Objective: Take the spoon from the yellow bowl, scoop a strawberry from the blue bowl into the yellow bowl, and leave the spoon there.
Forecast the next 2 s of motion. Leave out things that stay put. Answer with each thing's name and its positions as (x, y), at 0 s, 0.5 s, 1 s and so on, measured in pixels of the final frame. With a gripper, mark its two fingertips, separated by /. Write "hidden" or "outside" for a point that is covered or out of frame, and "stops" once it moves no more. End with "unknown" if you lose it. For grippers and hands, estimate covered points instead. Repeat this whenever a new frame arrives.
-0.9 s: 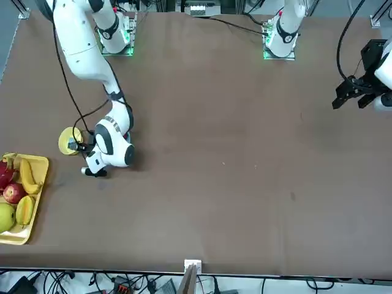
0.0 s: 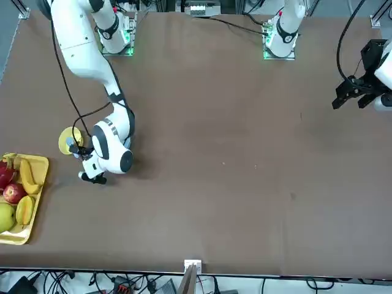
left gripper: (70, 146)/(69, 151) (74, 146)/(72, 152) (79, 140)/(78, 148) (66, 125)/(65, 134) (53, 102)/(55, 115)

